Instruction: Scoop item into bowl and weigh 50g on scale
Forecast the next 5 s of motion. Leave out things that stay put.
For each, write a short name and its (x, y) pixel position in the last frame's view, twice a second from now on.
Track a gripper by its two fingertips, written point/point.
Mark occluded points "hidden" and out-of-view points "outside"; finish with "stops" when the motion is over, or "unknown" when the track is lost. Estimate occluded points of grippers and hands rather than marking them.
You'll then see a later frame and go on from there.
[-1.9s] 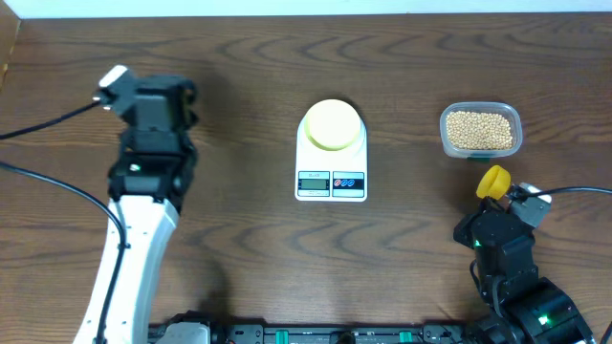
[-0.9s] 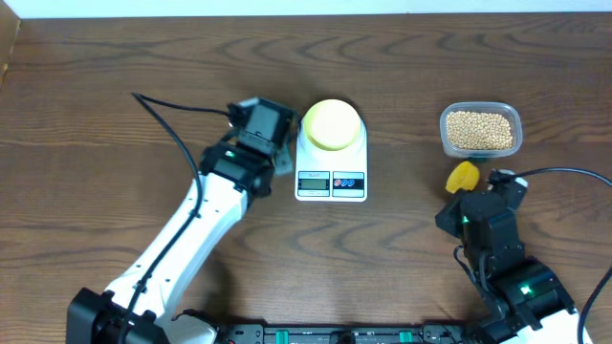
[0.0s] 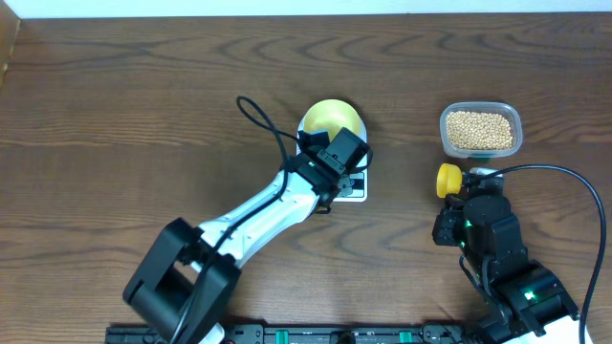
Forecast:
yellow measuring scoop: (448, 184) (450, 187) (450, 188) (450, 188) (450, 188) (450, 188) (450, 188) (451, 185) (453, 177) (456, 169) (457, 164)
robot's left gripper: (324, 180)/(326, 180) (333, 179)/(334, 179) (332, 182)/(334, 182) (332, 182)/(334, 182) (335, 182)/(336, 182) (337, 182)/(338, 182) (327, 191)/(328, 191) (293, 140)/(295, 140) (205, 112)/(206, 111) (295, 164)/(297, 163) (322, 170)/(323, 170)
robot's right gripper: (448, 198)/(448, 198) (449, 200)/(449, 200) (450, 202)/(450, 202) (450, 202)/(450, 202) (450, 202)/(450, 202) (450, 202)/(450, 202) (450, 202)/(450, 202) (449, 199)/(449, 199) (453, 172)/(453, 172) (454, 173)/(454, 173) (455, 178)/(455, 178)

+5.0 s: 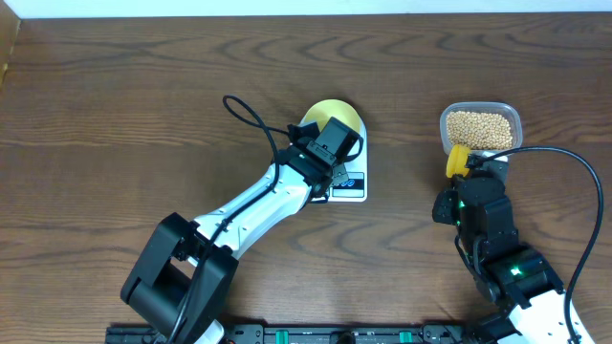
yellow measuring scoop: (457, 164) (457, 169) (458, 171) (458, 173) (458, 173) (458, 173) (458, 171) (459, 166) (461, 163) (471, 151) (472, 140)
robot's left gripper: (322, 170)/(323, 170) (330, 177)/(331, 176) (334, 182)/(336, 182) (337, 181)/(339, 180) (338, 181)/(339, 180) (337, 180)/(339, 179) (328, 171)/(330, 171) (155, 131)/(201, 105) (136, 94)/(190, 95) (176, 91)/(223, 111) (216, 119)/(250, 157)
robot's right gripper: (455, 178)/(455, 178) (455, 182)/(455, 182) (455, 184)/(455, 184) (455, 185)/(455, 185) (455, 185)/(455, 185) (456, 186)/(456, 186) (456, 186)/(456, 186) (455, 179)/(455, 179) (455, 177)/(455, 177) (474, 167)/(474, 167) (468, 153)/(468, 153)

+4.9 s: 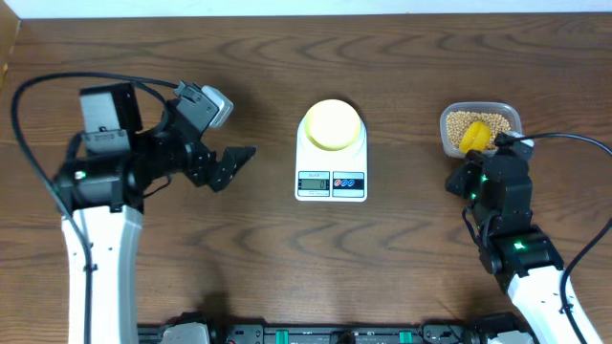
yellow measuring scoop: (473, 140) (466, 140) (457, 140) (457, 140) (456, 140) (456, 140) (464, 129) (471, 120) hidden hidden hidden
robot's left gripper: (216, 115)/(250, 151) (226, 137)/(257, 178) (236, 148)/(261, 190) (246, 150)/(266, 193) stops
robot's right gripper: (470, 154)/(470, 154) (463, 153)/(463, 153) (456, 154)/(456, 154) (455, 154)/(455, 154) (455, 154)/(455, 154) (455, 154)/(455, 154) (438, 156)/(438, 156) (483, 125)/(483, 125) (494, 120)/(494, 120) (492, 128)/(492, 128) (482, 131)/(482, 131)

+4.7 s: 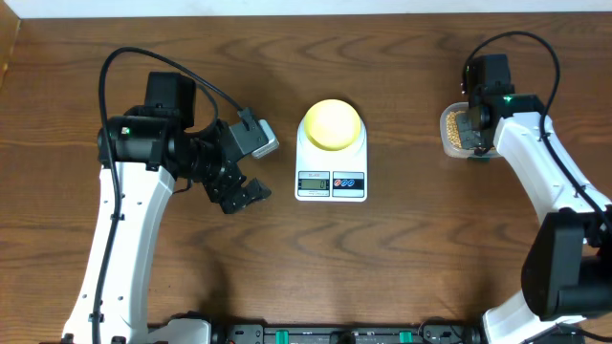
yellow measuring scoop: hidden hidden (483, 128) (486, 128) (492, 129) (497, 129) (501, 121) (489, 107) (431, 106) (391, 103) (366, 107)
robot's right gripper: (489, 130)/(489, 130) (472, 132)/(472, 132) (475, 137)/(475, 137) (480, 141)/(480, 141) (490, 144)/(490, 144) (502, 141)/(502, 141) (514, 133)/(514, 133) (501, 121)/(501, 121) (448, 119)/(448, 119) (405, 113)/(405, 113) (380, 118)/(380, 118)

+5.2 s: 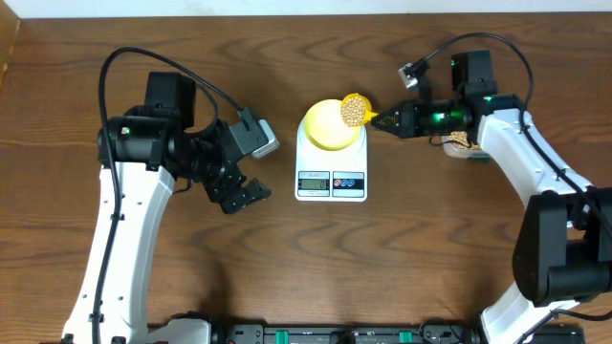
yellow measuring scoop: (359, 111) (354, 110) (350, 109) (345, 107) (347, 95) (347, 85) (407, 53) hidden hidden hidden hidden
robot's right gripper: (373, 121)/(373, 121) (355, 127)/(355, 127) (356, 126)/(356, 126) (360, 119)/(360, 119) (363, 108)/(363, 108) (361, 101)/(361, 101) (431, 81)/(431, 81) (487, 118)/(487, 118) (494, 134)/(494, 134) (493, 134)/(493, 134) (492, 142)/(492, 142)

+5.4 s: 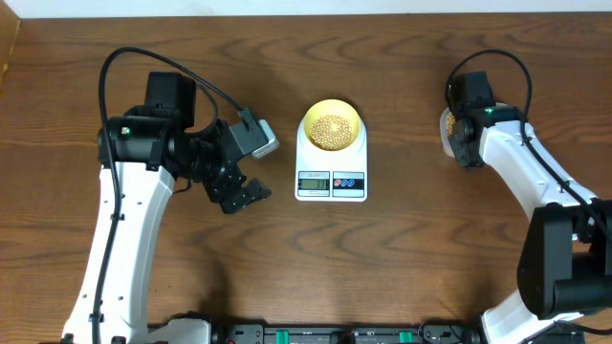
yellow measuring scoop: hidden hidden hidden (484, 128) (494, 122) (504, 115) (500, 106) (448, 102) (395, 97) (366, 104) (342, 114)
robot's right gripper: (486, 147)/(486, 147) (474, 146)/(474, 146) (472, 146)/(472, 146) (478, 143)/(478, 143) (501, 142)/(501, 142) (521, 135)/(521, 135) (516, 122)/(516, 122) (462, 117)/(462, 117) (409, 108)/(409, 108) (377, 121)/(377, 121) (356, 125)/(356, 125)

